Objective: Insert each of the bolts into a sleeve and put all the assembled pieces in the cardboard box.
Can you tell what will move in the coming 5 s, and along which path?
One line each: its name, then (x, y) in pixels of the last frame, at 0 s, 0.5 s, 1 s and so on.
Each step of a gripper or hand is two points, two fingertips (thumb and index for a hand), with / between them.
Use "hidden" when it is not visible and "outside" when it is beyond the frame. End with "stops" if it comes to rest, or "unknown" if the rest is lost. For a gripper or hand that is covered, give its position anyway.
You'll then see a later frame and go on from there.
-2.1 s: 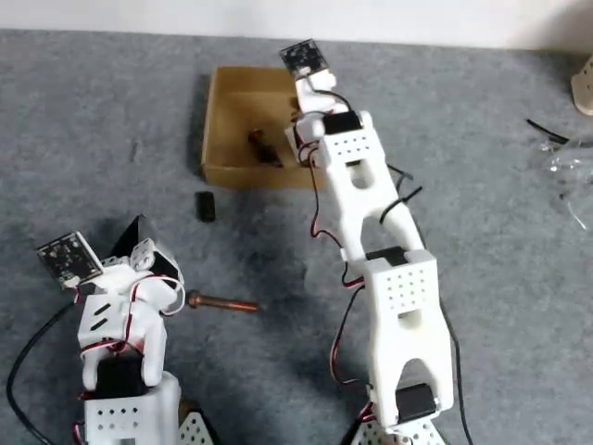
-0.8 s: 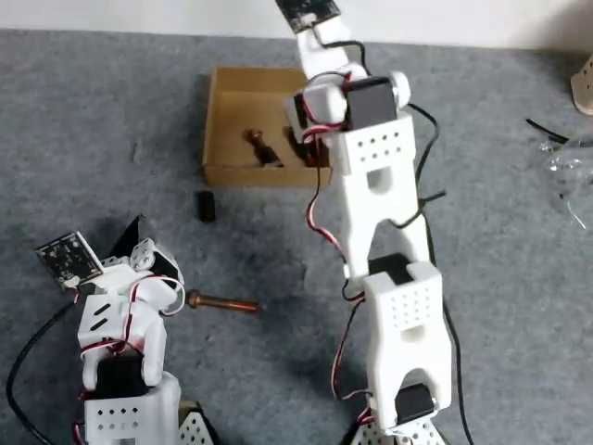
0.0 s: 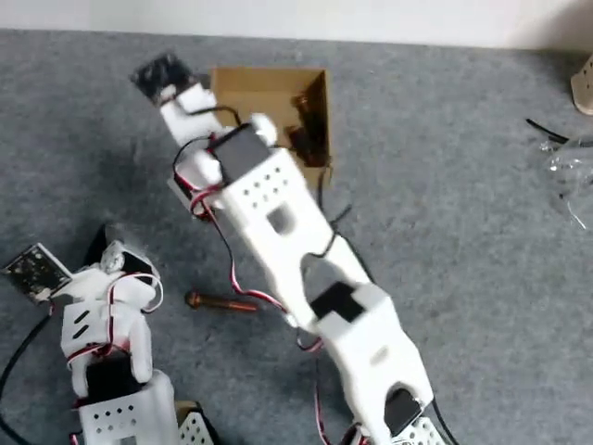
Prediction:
black sleeve: hidden hidden hidden hidden hidden hidden hidden hidden hidden (458, 30) (475, 48)
left gripper: (104, 223)/(110, 224) (89, 227)/(95, 227) (88, 228)/(95, 228) (88, 227)/(95, 228) (88, 227)/(95, 228) (88, 227)/(95, 228) (88, 227)/(95, 228) (88, 227)/(95, 228) (90, 227)/(96, 228) (95, 225)/(102, 225) (102, 222)/(109, 223)
right gripper: (193, 181)/(221, 161) (170, 208)/(196, 186) (173, 209)/(199, 190) (183, 218)/(209, 201) (188, 213)/(216, 202) (195, 209)/(221, 202) (201, 207)/(221, 203) (200, 194)/(218, 191) (228, 140)/(248, 136) (366, 60)/(390, 58) (458, 41)/(490, 44)

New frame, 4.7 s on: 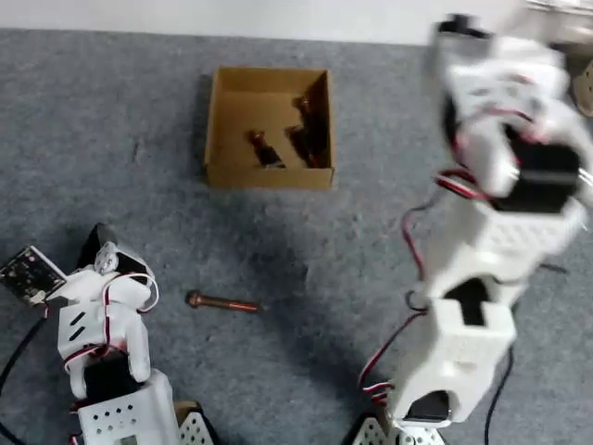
black sleeve: (458, 30) (478, 90) (460, 243) (425, 276) (401, 258) (389, 259) (391, 261) stops
left gripper: (98, 223)/(105, 224) (104, 222)/(110, 222) (104, 222)/(110, 222) (108, 220)/(114, 221) (129, 222)/(136, 223) (154, 234)/(161, 235) (179, 241)/(186, 242) (200, 274)/(208, 274) (207, 287)/(216, 287) (209, 294)/(222, 290) (210, 296)/(226, 290)
right gripper: (444, 27)/(472, 27) (461, 82)/(494, 84) (444, 232)/(477, 233) (411, 265)/(438, 264) (389, 248)/(413, 245) (377, 251)/(401, 250) (379, 253)/(403, 253) (379, 253)/(403, 253) (378, 255)/(402, 255) stops

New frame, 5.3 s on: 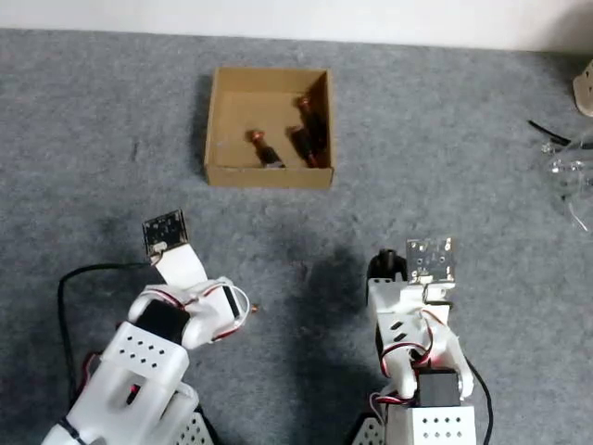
copper bolt: (222, 302) (222, 302) (222, 302) (217, 303) (210, 299) (207, 302) (205, 273) (199, 239) (179, 244) (172, 282) (173, 281)
left gripper: (211, 299)/(228, 292) (209, 302)/(228, 293) (204, 309)/(228, 294) (203, 319)/(226, 296) (206, 314)/(226, 297) (204, 311)/(219, 304) (199, 279)/(212, 276) (190, 247)/(206, 243) (171, 250)/(186, 248) (165, 284)/(181, 283) (165, 282)/(183, 282)

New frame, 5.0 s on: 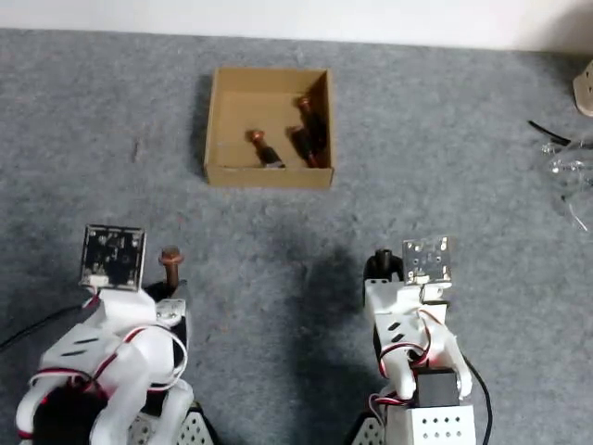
black sleeve: (384, 263) (384, 263) (373, 261) (345, 255) (318, 248) (279, 267) (271, 272) (271, 272) (273, 272) (277, 271) (279, 272)
copper bolt: (173, 281) (170, 271) (159, 249) (155, 219) (151, 189) (206, 198) (232, 217) (236, 225) (246, 227) (261, 239) (268, 249)
left gripper: (165, 282)/(183, 282) (161, 271)/(179, 270) (151, 248)/(167, 245) (147, 217)/(165, 213) (144, 186)/(162, 180) (199, 196)/(216, 192) (225, 215)/(242, 210) (230, 222)/(246, 217) (238, 225)/(255, 221) (253, 237)/(270, 234) (259, 247)/(276, 244)
right gripper: (372, 258)/(395, 257) (372, 258)/(395, 257) (360, 255)/(383, 253) (333, 250)/(354, 244) (305, 244)/(325, 235) (266, 265)/(284, 252) (258, 271)/(275, 256) (258, 271)/(275, 256) (259, 272)/(279, 257) (264, 270)/(287, 255) (268, 270)/(288, 255)

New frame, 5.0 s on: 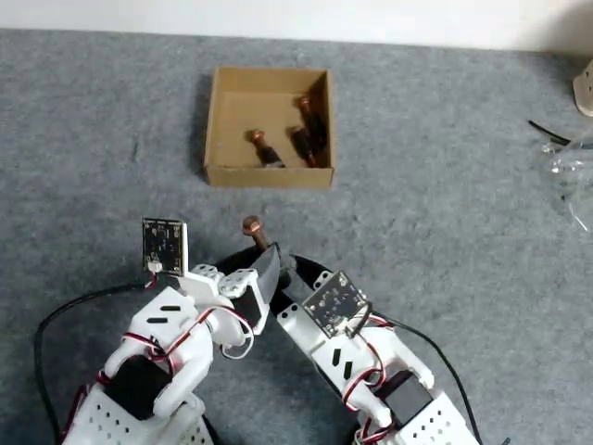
black sleeve: (279, 272) (290, 263) (291, 263) (294, 261) (298, 257) (298, 257) (298, 257) (298, 257) (290, 238) (271, 192) (285, 89)
copper bolt: (268, 249) (278, 245) (290, 265) (295, 262) (300, 257) (300, 257) (300, 256) (300, 256) (292, 238) (272, 194) (287, 90)
left gripper: (259, 247)/(276, 244) (251, 245)/(287, 239) (257, 235)/(301, 233) (222, 217)/(269, 213) (172, 228)/(208, 222) (156, 252)/(164, 251) (159, 264)/(167, 263) (162, 276)/(170, 275) stops
right gripper: (268, 270)/(288, 255) (277, 260)/(298, 247) (278, 260)/(299, 247) (281, 255)/(302, 243) (284, 249)/(305, 237) (284, 249)/(305, 237) (284, 249)/(305, 237) (284, 249)/(305, 237) (277, 232)/(298, 220) (258, 192)/(280, 181) (272, 89)/(295, 80)

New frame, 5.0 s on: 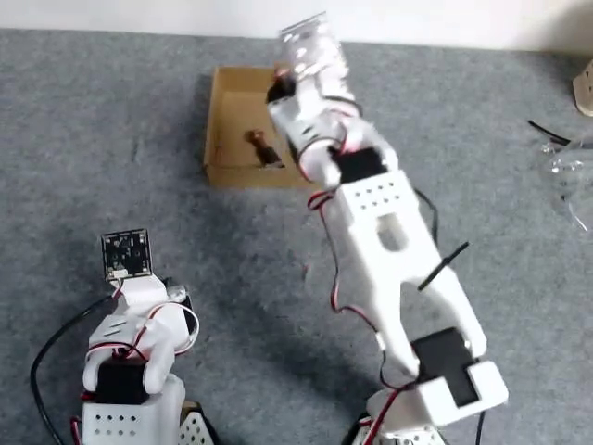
black sleeve: (285, 89) (304, 105) hidden hidden hidden (281, 137) stops
copper bolt: (287, 90) (306, 107) (310, 119) hidden hidden (286, 144) stops
assembled bolt and sleeve: (266, 153) (266, 153) (266, 153) (265, 154) (260, 156) (254, 157) stops
assembled bolt and sleeve: hidden (302, 146) (302, 146) (290, 153) (281, 156) stops
right gripper: (272, 89)/(295, 80) (294, 102)/(315, 95) (298, 117)/(319, 111) (286, 133)/(318, 120) (293, 130)/(333, 117) (315, 116)/(360, 108) (322, 108)/(379, 101) (347, 145)/(412, 132) (367, 208)/(431, 196) (354, 245)/(407, 226) (368, 253)/(417, 248)
human hand: outside (392, 442)/(422, 431) (356, 437)/(382, 414) (362, 439)/(399, 411) outside outside outside outside outside outside outside

